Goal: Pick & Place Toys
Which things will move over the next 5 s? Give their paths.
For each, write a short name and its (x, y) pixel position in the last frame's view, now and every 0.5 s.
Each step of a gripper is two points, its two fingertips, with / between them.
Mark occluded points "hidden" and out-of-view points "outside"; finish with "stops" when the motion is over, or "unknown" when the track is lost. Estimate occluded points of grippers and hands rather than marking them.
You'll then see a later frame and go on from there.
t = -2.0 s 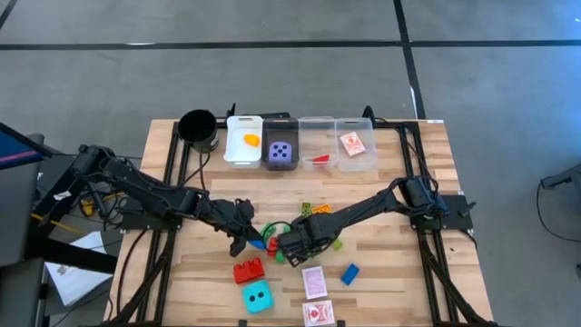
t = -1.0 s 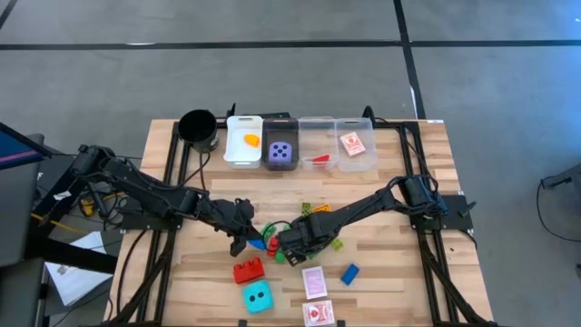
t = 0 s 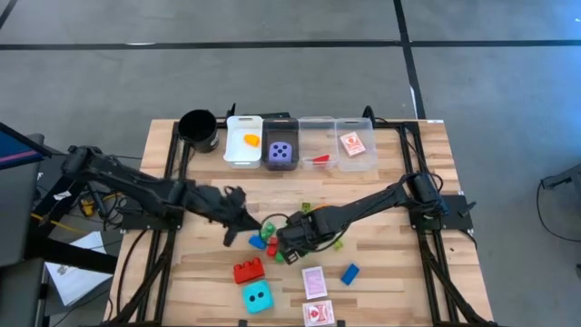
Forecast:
green toy block: (270, 227) (270, 227) (270, 227) (270, 227) (270, 227) (270, 227) (269, 225) (266, 203) (262, 178) (257, 163) (253, 149)
robot's left gripper: (263, 225)/(263, 225) (251, 206)/(251, 206) (251, 220)/(253, 220) (261, 225)/(267, 224) (266, 226)/(272, 224) (267, 228)/(271, 226) (269, 223)/(271, 224) (270, 204)/(272, 206) (256, 161)/(259, 165) (229, 140)/(235, 146) (232, 146)/(242, 154)
robot's right gripper: (300, 247)/(304, 244) (280, 235)/(283, 230) (274, 230)/(276, 225) (273, 232)/(275, 227) (273, 232)/(275, 227) (268, 229)/(270, 224) (268, 232)/(271, 226) (268, 235)/(274, 223) (274, 238)/(280, 228) stops

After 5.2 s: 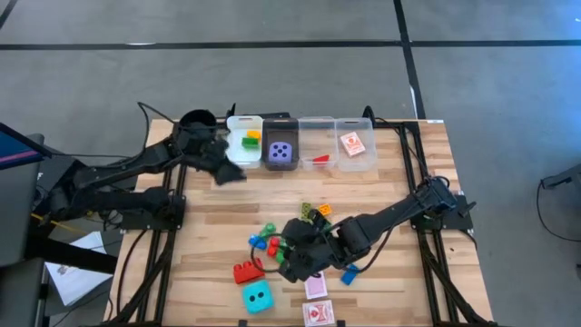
small blue block: (258, 243) (258, 243) (258, 243) (261, 243) (267, 244) (267, 244) (267, 245) (254, 208) (241, 170) (229, 133) (232, 144)
robot's left gripper: (244, 174)/(247, 182) (246, 219)/(240, 236) (252, 235)/(245, 253) (258, 238)/(252, 255) (265, 235)/(261, 253) (266, 236)/(261, 253) (264, 241)/(260, 256) (266, 240)/(265, 246) (243, 166)/(247, 172) (226, 134)/(232, 138) (226, 131)/(241, 140)

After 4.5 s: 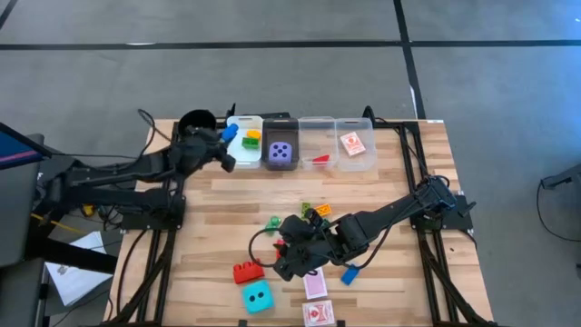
small blue block: (229, 133) (232, 144) (240, 157) stops
robot's left gripper: (226, 134)/(232, 138) (226, 131)/(241, 140) (253, 155)/(260, 164) (261, 192)/(263, 204) (244, 210)/(246, 218) stops
robot's right gripper: (275, 245)/(281, 235) (275, 248)/(281, 238) (304, 247)/(311, 237) (313, 257)/(321, 248) (322, 241)/(330, 233) (304, 262)/(308, 256) (321, 221)/(325, 214) (337, 230)/(339, 223) (337, 226)/(337, 219) (341, 212)/(340, 205) (338, 213)/(335, 206)

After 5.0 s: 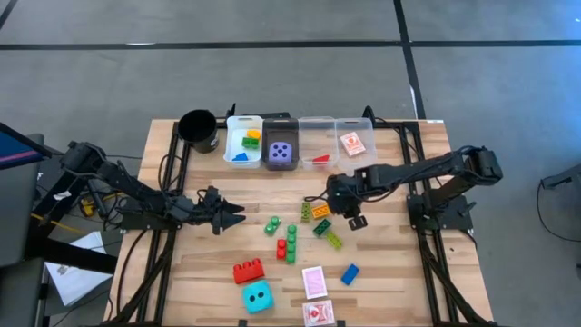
orange brick: (320, 211) (320, 211) (320, 211) (320, 211) (320, 211) (320, 211) (320, 211) (320, 210) (318, 208) (307, 191) (281, 158)
robot's right gripper: (338, 213)/(335, 206) (332, 217)/(330, 210) (320, 214)/(317, 206) (322, 217)/(317, 202) (326, 215)/(322, 201) (326, 217)/(322, 203) (324, 216)/(321, 203) (322, 216)/(318, 203) (320, 213)/(319, 206) (313, 205)/(313, 197) (273, 169)/(277, 161)

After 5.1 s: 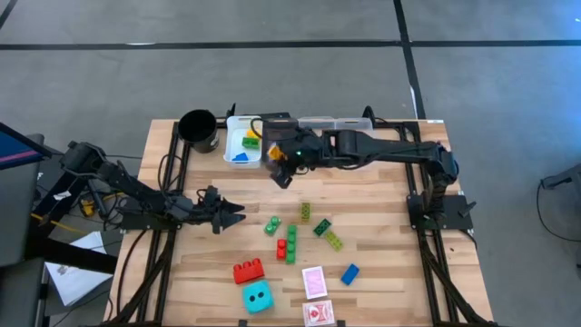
small red block: (281, 250) (281, 250) (281, 250) (281, 250) (281, 250) (281, 250) (281, 250) (281, 250) (281, 250) (281, 245) (284, 223)
long green block: (291, 244) (291, 244) (291, 244) (291, 244) (291, 244) (291, 244) (291, 244) (291, 244) (291, 244) (293, 243) (302, 234)
turquoise die: (258, 296) (258, 296) (258, 296) (258, 296) (258, 296) (258, 296) (258, 296) (259, 295) (260, 294) (265, 286) (286, 247)
orange brick: (276, 152) hidden hidden (318, 147) stops
robot's left gripper: (244, 208)/(246, 216) (245, 201)/(243, 204) (239, 187)/(230, 186) (239, 187)/(230, 187) (240, 186)/(232, 190) (253, 240)/(249, 246) (254, 299)/(254, 299) outside outside (263, 306)/(263, 306) (282, 267)/(282, 267)
robot's right gripper: (275, 161)/(280, 154) (301, 140)/(308, 135) (313, 125)/(321, 120) (311, 137)/(323, 128) (286, 176)/(294, 161) (292, 218)/(301, 201) (302, 242)/(309, 224) (308, 259)/(314, 239) (304, 253)/(313, 235) stops

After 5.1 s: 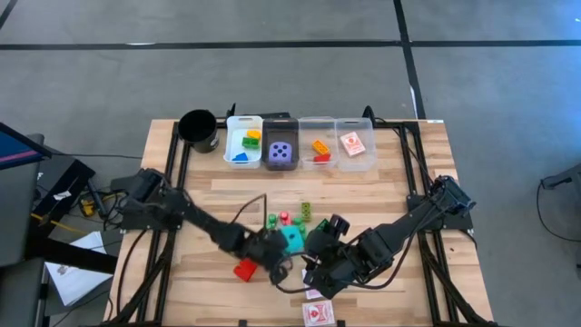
robot's left gripper: (286, 258)/(286, 258) (284, 262)/(284, 262) (255, 234)/(255, 234) (253, 221)/(253, 221) (292, 215)/(292, 215) (301, 225)/(301, 225) (301, 222)/(301, 222) (301, 221)/(301, 221) (297, 215)/(297, 215) (297, 217)/(297, 217) (296, 223)/(296, 223)
robot's right gripper: (303, 256)/(311, 238) (306, 258)/(314, 239) (308, 238)/(315, 223) (324, 229)/(325, 212) (321, 232)/(318, 215) (324, 228)/(322, 212) (327, 228)/(325, 212) (327, 232)/(323, 209) (322, 231)/(317, 206) (315, 239)/(310, 216) (313, 238)/(307, 215)

